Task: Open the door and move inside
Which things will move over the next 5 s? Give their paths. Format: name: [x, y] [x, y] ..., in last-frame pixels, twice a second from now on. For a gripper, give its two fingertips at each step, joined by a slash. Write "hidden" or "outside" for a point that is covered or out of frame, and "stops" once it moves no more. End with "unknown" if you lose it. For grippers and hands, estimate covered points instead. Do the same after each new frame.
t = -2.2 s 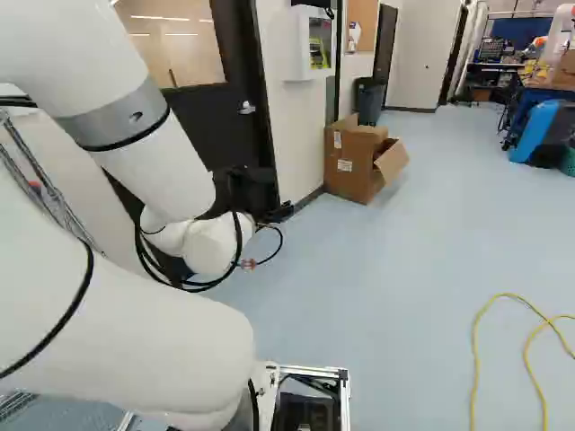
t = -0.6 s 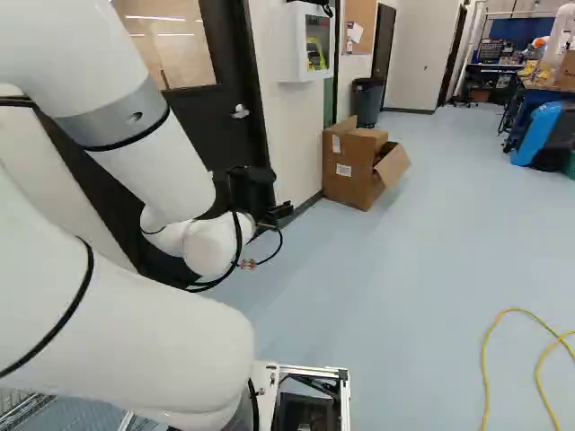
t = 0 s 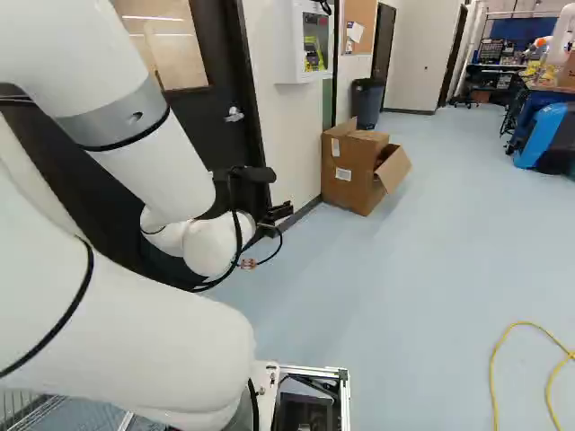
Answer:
black door with window: [165, 142] [157, 145] [163, 147] [179, 149] [187, 152] [189, 155] [189, 158] stops
black robot gripper: [289, 205]/[293, 210] [289, 205]/[293, 210] [289, 205]/[293, 210] [289, 205]/[293, 210] [289, 205]/[293, 210] [289, 205]/[293, 210] [289, 204]/[293, 210] [289, 201]/[293, 207] [289, 192]/[293, 198] [289, 179]/[293, 185] [289, 166]/[292, 172]

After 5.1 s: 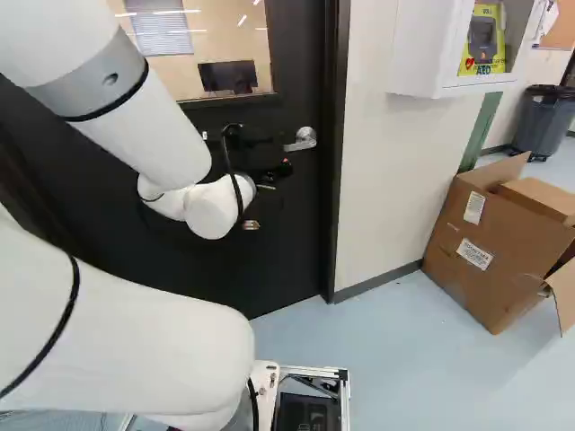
black robot gripper: [288, 163]/[292, 170] [290, 149]/[294, 156] [295, 137]/[299, 143] [301, 133]/[305, 138] [303, 132]/[307, 138] [302, 131]/[306, 136] [302, 134]/[306, 140] [302, 145]/[306, 150] [303, 155]/[306, 160] [302, 163]/[305, 168] [302, 168]/[305, 173]

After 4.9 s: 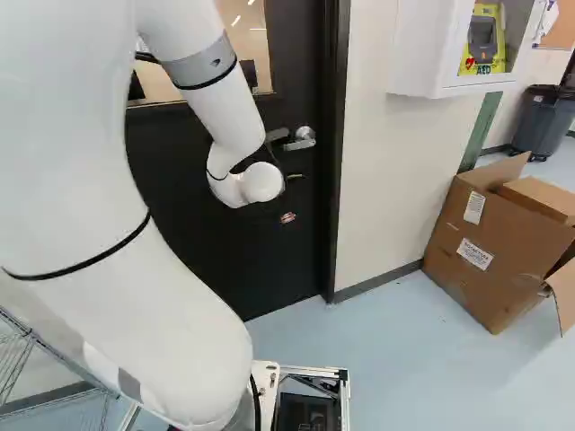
black door with window: [189, 160] [189, 160] [188, 159] [185, 158] [181, 156] [176, 155] [172, 153] [167, 152] stops
black robot gripper: [301, 170]/[305, 174] [305, 161]/[309, 166] [304, 153]/[307, 159] [301, 147]/[304, 152] [296, 142]/[300, 146] [292, 138]/[296, 142] [287, 135]/[291, 139] [282, 133]/[286, 138] [278, 133]/[281, 137] [270, 135]/[274, 140] [261, 134]/[264, 138]

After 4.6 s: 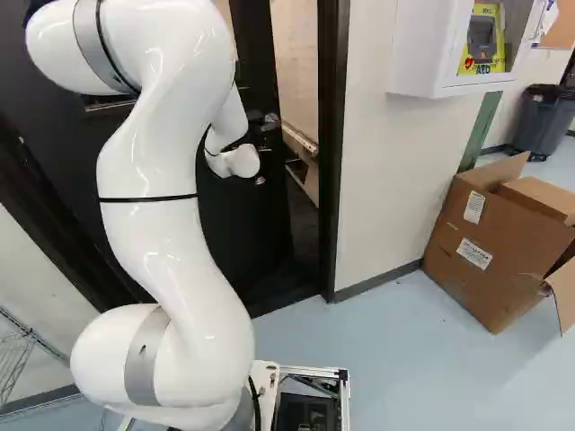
black door with window: [165, 151] [164, 151] [161, 151] [156, 149] [152, 149] stops
black robot gripper: [269, 136]/[272, 140] [259, 134]/[262, 138] [248, 132]/[252, 136] [239, 132]/[242, 136] [235, 133]/[239, 138] [237, 135]/[241, 140] [243, 138]/[247, 143] [252, 142]/[255, 146] [261, 146]/[264, 152] [270, 152]/[273, 157] [284, 159]/[287, 164]

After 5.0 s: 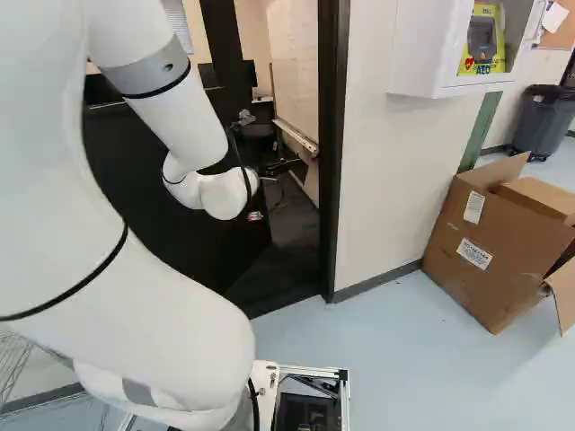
black door with window: [151, 148] [151, 148] [151, 148] [152, 148] [153, 148] [155, 148] [178, 147] [202, 147] [229, 147] [256, 149] [259, 151]
black robot gripper: [284, 159]/[287, 164] [299, 162]/[303, 167] [313, 170]/[317, 176] [318, 172]/[322, 179] [320, 173]/[324, 180] stops

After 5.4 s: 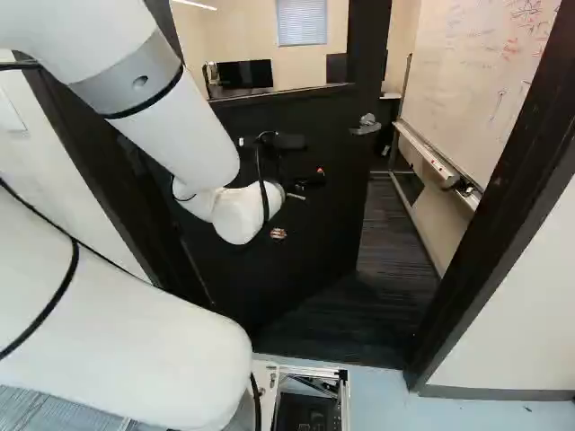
black door with window: [259, 154] [259, 154] [259, 155] [259, 156] [254, 155] [248, 153] [237, 150] [226, 148] [215, 146] [204, 145] [195, 145]
black robot gripper: [323, 174]/[326, 181] [322, 173]/[325, 180] [321, 172]/[324, 179] [320, 171]/[323, 178] [314, 167]/[318, 174] [308, 164]/[312, 170] [298, 161]/[302, 166] [289, 157]/[293, 163] [279, 154]/[283, 160] [268, 151]/[272, 157] [261, 149]/[265, 154]

